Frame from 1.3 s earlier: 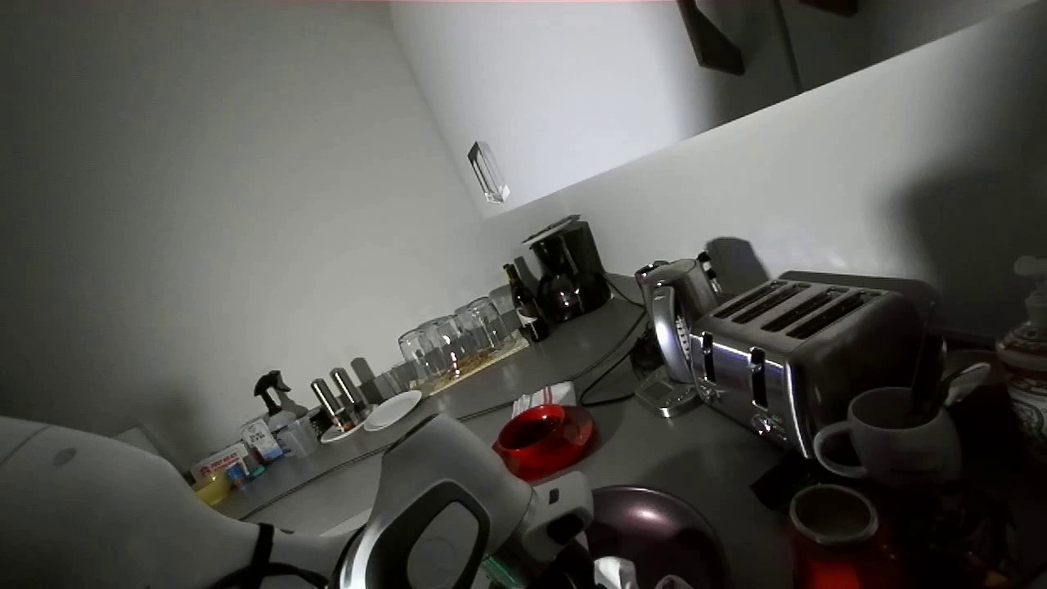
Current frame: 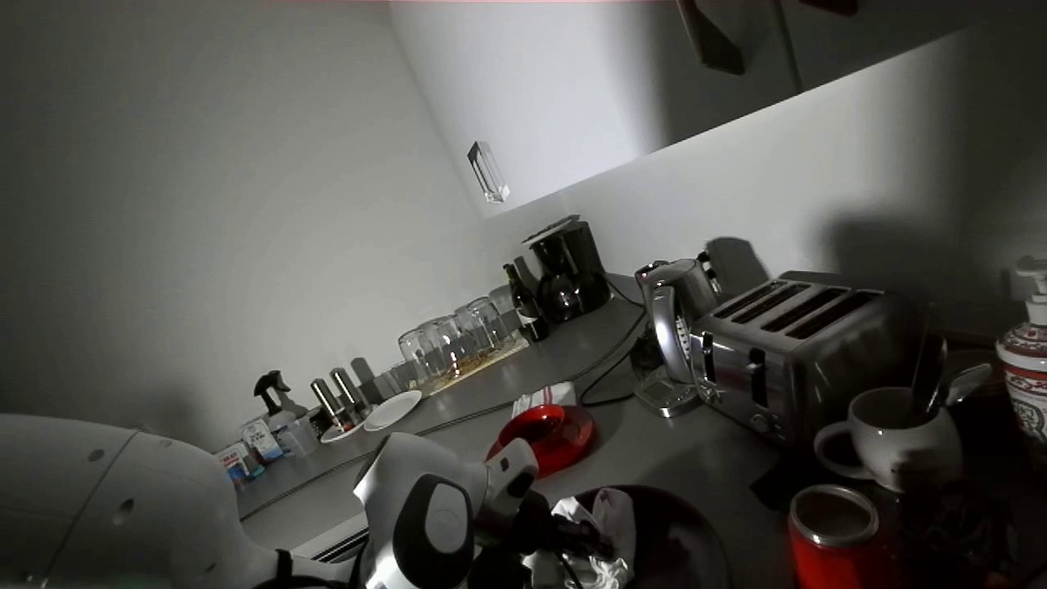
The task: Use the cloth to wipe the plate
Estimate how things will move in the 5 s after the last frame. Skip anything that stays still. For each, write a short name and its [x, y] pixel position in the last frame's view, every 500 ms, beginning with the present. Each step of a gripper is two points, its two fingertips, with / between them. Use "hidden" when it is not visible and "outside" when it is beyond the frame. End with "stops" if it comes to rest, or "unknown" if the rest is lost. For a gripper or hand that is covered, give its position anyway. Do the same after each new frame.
white cloth with red stripes: [586, 553] [563, 559] [566, 558] [532, 508] [511, 461] [528, 427] [549, 416] [570, 413] [589, 414] [611, 422] [635, 448]
gripper: [611, 553]/[604, 554] [586, 568]/[578, 567] [595, 562]/[588, 559] [538, 478]/[531, 475] [512, 422]/[506, 419] [536, 384]/[529, 380] [565, 380]/[559, 377] [596, 382]/[590, 378] [624, 392]/[619, 388] [629, 395]/[615, 382] [632, 391]/[601, 362]

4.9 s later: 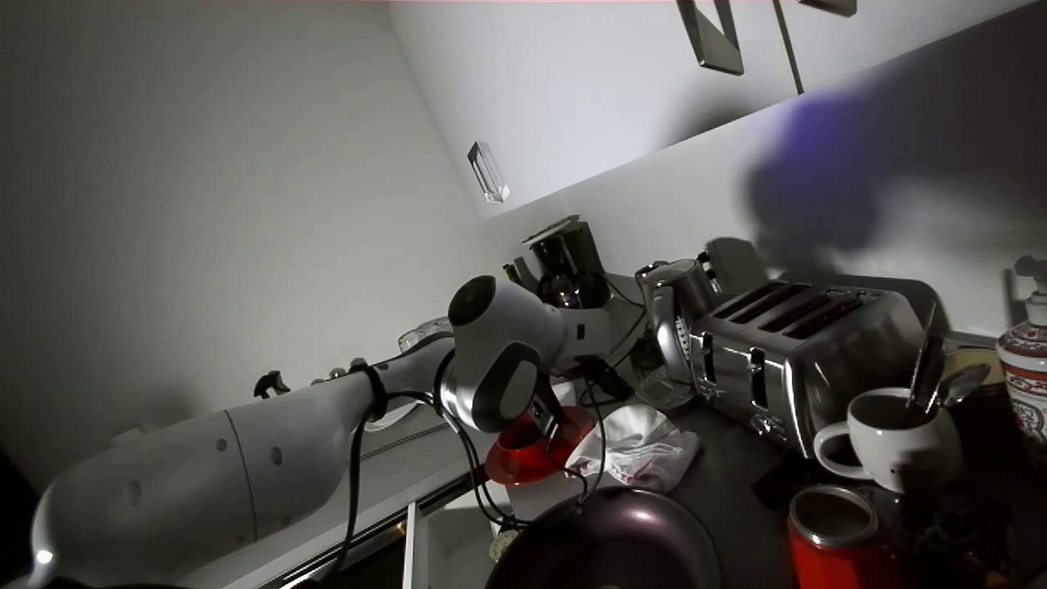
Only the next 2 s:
gripper: [632, 392]/[603, 365] [620, 375]/[587, 347] [595, 372]/[560, 349] [604, 441]/[564, 416] [600, 475]/[559, 449]

